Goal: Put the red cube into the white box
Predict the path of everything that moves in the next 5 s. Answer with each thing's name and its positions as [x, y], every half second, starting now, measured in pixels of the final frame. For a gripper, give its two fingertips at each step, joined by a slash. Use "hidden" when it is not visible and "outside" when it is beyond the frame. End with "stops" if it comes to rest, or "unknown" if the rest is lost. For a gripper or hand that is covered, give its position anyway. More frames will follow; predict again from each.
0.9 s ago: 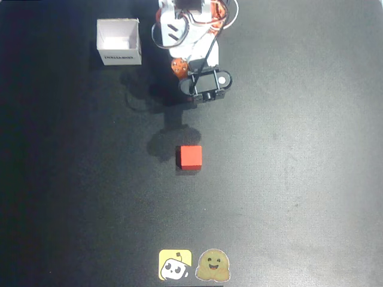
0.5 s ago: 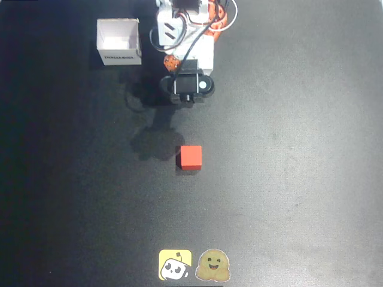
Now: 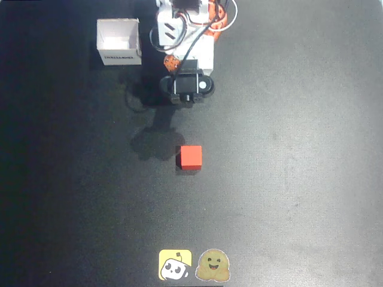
red cube: [191, 157] [191, 157] [191, 157] [191, 157] [191, 157] [191, 157] [191, 157] [191, 157] [191, 157] [191, 157] [183, 154]
gripper: [195, 91]/[195, 91] [195, 91]/[195, 91] [197, 93]/[192, 93] [197, 94]/[189, 94] [201, 111]/[188, 112] [204, 133]/[183, 137] [204, 142]/[178, 145] [207, 149]/[181, 153] [210, 153]/[185, 157] [208, 153]/[196, 155] [200, 147]/[187, 147]

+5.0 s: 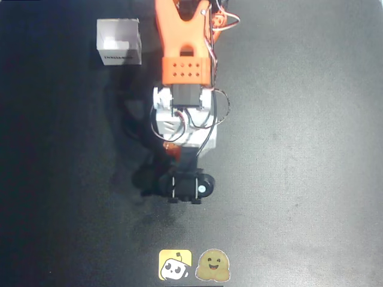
red cube: [183, 154] [165, 114] [116, 63] [107, 43] [106, 36] [114, 44] stops
gripper: [200, 147]/[187, 147] [176, 111]/[164, 106] [124, 67]/[119, 57] [116, 42]/[113, 31] [109, 42]/[104, 28] [110, 41]/[105, 27] [131, 94]/[131, 94] [191, 111]/[191, 111] [194, 90]/[194, 90] stops

